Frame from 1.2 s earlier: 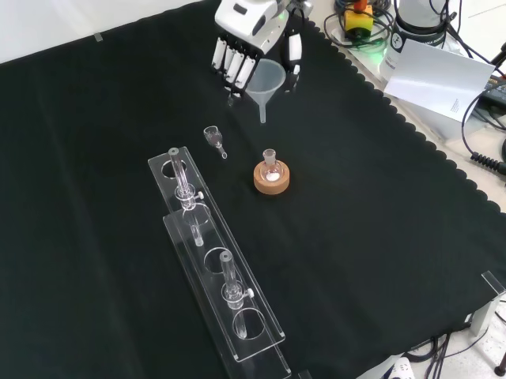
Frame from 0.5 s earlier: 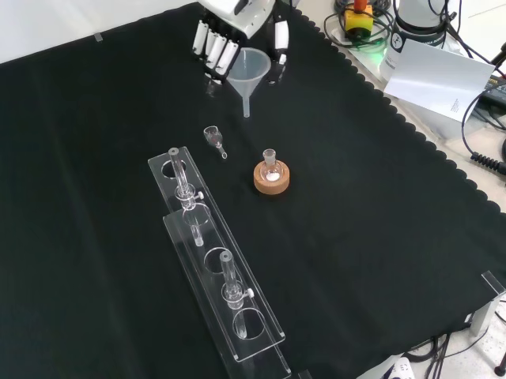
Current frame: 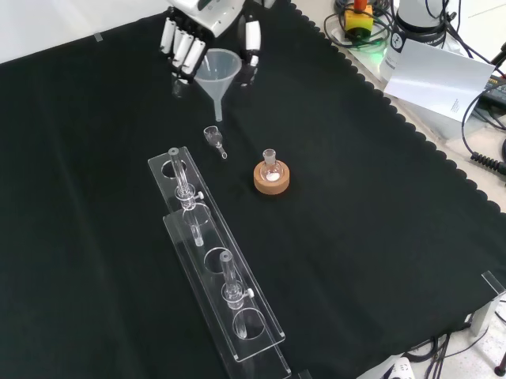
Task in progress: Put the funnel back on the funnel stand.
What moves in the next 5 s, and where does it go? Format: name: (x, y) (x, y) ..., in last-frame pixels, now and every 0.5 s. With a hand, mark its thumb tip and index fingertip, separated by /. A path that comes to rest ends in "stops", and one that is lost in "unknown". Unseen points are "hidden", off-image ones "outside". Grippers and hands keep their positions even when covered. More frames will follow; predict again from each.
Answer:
translucent plastic funnel: (217, 77) (186, 88) (175, 100) (169, 115) (167, 124) (164, 128) (166, 132) (167, 136) (168, 143) (169, 149) (172, 158)
white five-fingered robot hand: (244, 84)/(179, 95) (215, 96)/(146, 107) (203, 107)/(135, 119) (197, 122)/(129, 136) (195, 131)/(127, 146) (192, 135)/(125, 152) (193, 140)/(127, 156) (194, 144)/(129, 161) (195, 150)/(130, 167) (196, 153)/(133, 171) (202, 145)/(138, 163)

